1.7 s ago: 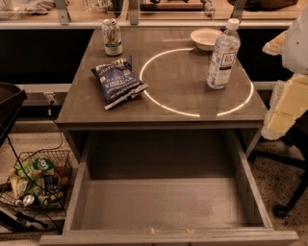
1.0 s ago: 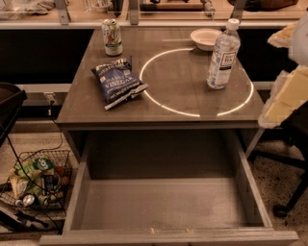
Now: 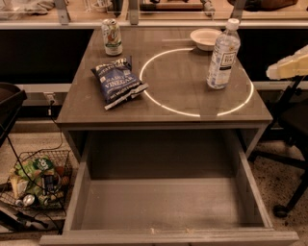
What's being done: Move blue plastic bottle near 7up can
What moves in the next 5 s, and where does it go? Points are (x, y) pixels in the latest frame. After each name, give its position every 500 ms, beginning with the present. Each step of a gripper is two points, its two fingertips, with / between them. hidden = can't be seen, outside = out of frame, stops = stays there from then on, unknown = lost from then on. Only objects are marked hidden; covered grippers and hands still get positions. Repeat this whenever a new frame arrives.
robot gripper: (269, 73)/(306, 20) (273, 71)/(306, 23) (267, 67)/(306, 26) (257, 63)/(304, 29) (247, 63)/(293, 33) (236, 63)/(282, 36) (227, 65)/(270, 40) (218, 65)/(259, 42) (212, 62)/(250, 39) (212, 58)/(240, 42) (212, 53)/(230, 44)

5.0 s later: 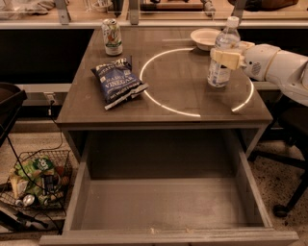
clear plastic bottle with blue label: (224, 55) (222, 54) (220, 41) (207, 13) (182, 0) (163, 11) (154, 12) (150, 8) (145, 5) (143, 11) (141, 18)
robot gripper: (212, 53)/(230, 44) (212, 54)/(228, 44) (209, 41)/(226, 30) (195, 10)/(212, 8) (170, 0)/(187, 0) (150, 6)/(166, 0) (141, 6)/(157, 0) (138, 3)/(153, 0) (133, 1)/(148, 0) (131, 8)/(146, 2) (129, 15)/(144, 7)

